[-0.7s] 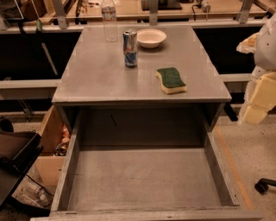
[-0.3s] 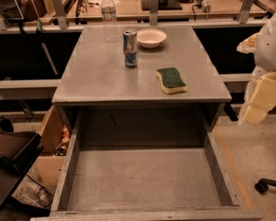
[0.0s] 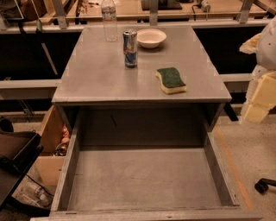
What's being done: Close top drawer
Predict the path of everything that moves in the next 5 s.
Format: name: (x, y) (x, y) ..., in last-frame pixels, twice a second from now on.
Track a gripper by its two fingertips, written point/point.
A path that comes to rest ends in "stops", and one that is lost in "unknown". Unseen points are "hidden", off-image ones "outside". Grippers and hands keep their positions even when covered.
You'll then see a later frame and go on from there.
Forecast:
robot gripper with yellow fingers: (240, 50)/(243, 120) (240, 63)/(243, 126) (243, 95)/(241, 145) (236, 148)/(234, 169) (232, 149)/(232, 191) (232, 136)/(234, 208) (234, 144)/(237, 216) (236, 150)/(238, 219) outside outside outside

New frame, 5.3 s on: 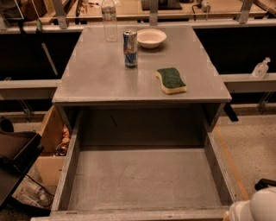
grey top drawer: (144, 163) (143, 156) (143, 148) (143, 145) (142, 141) (142, 139) (141, 136) (141, 132) (141, 129) (140, 124) (140, 122)
robot gripper with yellow fingers: (223, 219)/(228, 219) (215, 211)/(219, 218) (208, 200)/(212, 211) (198, 190)/(201, 200) (191, 185)/(193, 194) (185, 180)/(187, 189) (182, 171)/(182, 180) (180, 162)/(180, 171) (180, 157)/(181, 165) (178, 149)/(179, 157) (178, 138)/(178, 145)

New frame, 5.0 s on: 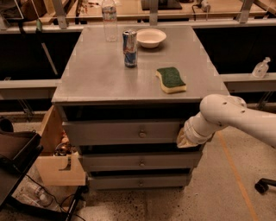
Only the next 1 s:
robot gripper with yellow fingers: (178, 138)/(178, 145) (182, 137)/(183, 145) (187, 136)/(187, 144)

